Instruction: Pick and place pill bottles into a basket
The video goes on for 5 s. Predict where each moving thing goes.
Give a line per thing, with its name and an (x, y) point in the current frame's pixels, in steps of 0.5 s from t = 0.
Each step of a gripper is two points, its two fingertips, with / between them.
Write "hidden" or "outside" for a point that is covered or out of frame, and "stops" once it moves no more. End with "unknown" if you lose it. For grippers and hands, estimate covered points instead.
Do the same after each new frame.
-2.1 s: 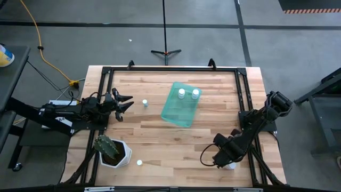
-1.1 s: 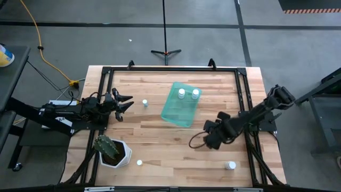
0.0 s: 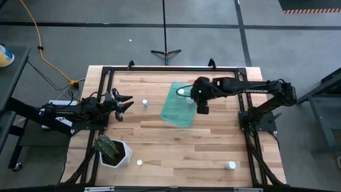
robot's right gripper: (194, 101)/(195, 96) (190, 103)/(190, 98) (191, 103)/(192, 97) (187, 104)/(188, 96) (196, 129)/(196, 120) (214, 152)/(219, 143) (228, 165)/(232, 156) (228, 166)/(233, 158) (229, 170)/(234, 161) stops

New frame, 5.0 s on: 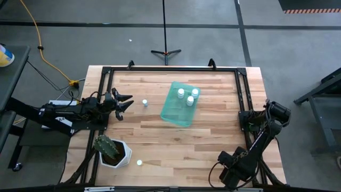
white pill bottle: hidden hidden hidden hidden (183, 104) (186, 112) (187, 113) (177, 112) (173, 108) stops
robot's left gripper: (132, 96)/(134, 101) (132, 96)/(134, 101) (132, 96)/(134, 101) (132, 96)/(134, 101) (132, 96)/(134, 101) (132, 96)/(134, 101) (132, 95)/(134, 100) (132, 95)/(133, 100) (132, 95)/(134, 101) (130, 92)/(132, 98) (128, 87)/(132, 97)
robot's right gripper: (229, 169)/(233, 162) (225, 165)/(228, 161) (214, 149)/(215, 144) (198, 112)/(199, 106) (185, 105)/(185, 100) (188, 113)/(188, 108) (190, 114)/(190, 108) (191, 111)/(191, 105) (192, 111)/(191, 106) (203, 103)/(204, 99) (203, 103)/(204, 99)

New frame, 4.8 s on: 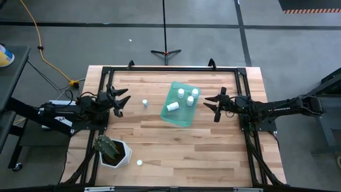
small white-capped vial: (145, 103) (145, 103) (145, 103) (145, 103) (145, 103) (145, 103) (145, 103) (145, 103) (150, 98) (156, 94) (164, 97)
robot's left gripper: (128, 89)/(131, 96) (136, 88)/(139, 99) (144, 92)/(148, 101) (146, 96)/(148, 104) (146, 97)/(148, 106) (145, 98)/(147, 106) (145, 98)/(147, 106) (146, 99)/(147, 105) (149, 97)/(151, 102) (160, 89)/(161, 94) (167, 90)/(167, 96)

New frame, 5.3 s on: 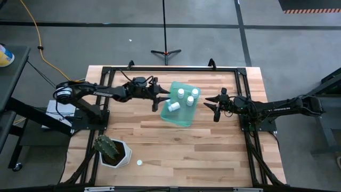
white pill bottle: (174, 107) (181, 114) (185, 118) stops
robot's left gripper: (170, 92)/(171, 98) (173, 95)/(173, 99) (172, 111)/(169, 119) (166, 110)/(163, 119) (158, 121)/(156, 131) (150, 147)/(148, 155) (145, 154)/(143, 161) (147, 158)/(145, 165) (148, 154)/(144, 167) (144, 157)/(141, 168) (142, 158)/(139, 168)

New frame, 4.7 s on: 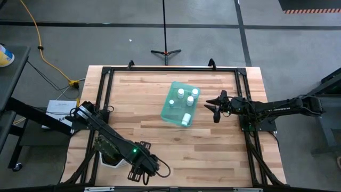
robot's left gripper: (144, 159)/(141, 170) (142, 159)/(139, 169) (143, 158)/(140, 169) (143, 157)/(140, 168) (142, 159)/(139, 169) (141, 159)/(138, 169) (141, 161)/(139, 167) (143, 159)/(142, 165) (152, 147)/(150, 153) (162, 128)/(160, 134) (167, 109)/(165, 115)

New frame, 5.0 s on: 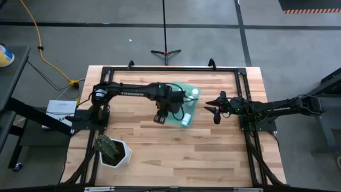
robot's left gripper: (167, 109)/(165, 115) (170, 103)/(168, 109) (170, 103)/(169, 109) (159, 100)/(159, 102) (157, 97)/(157, 101) (149, 109)/(149, 110) (137, 109)/(137, 110) (136, 108)/(136, 109) (135, 108)/(135, 110) (135, 110)/(135, 111) (135, 111)/(135, 112)
robot's right gripper: (204, 107)/(205, 103) (204, 107)/(205, 103) (204, 106)/(205, 103) (204, 107)/(205, 103) (205, 108)/(206, 104) (205, 107)/(206, 104) (204, 106)/(206, 102) (203, 108)/(203, 104) (206, 111)/(206, 107) (212, 106)/(212, 105) (213, 108)/(213, 108)

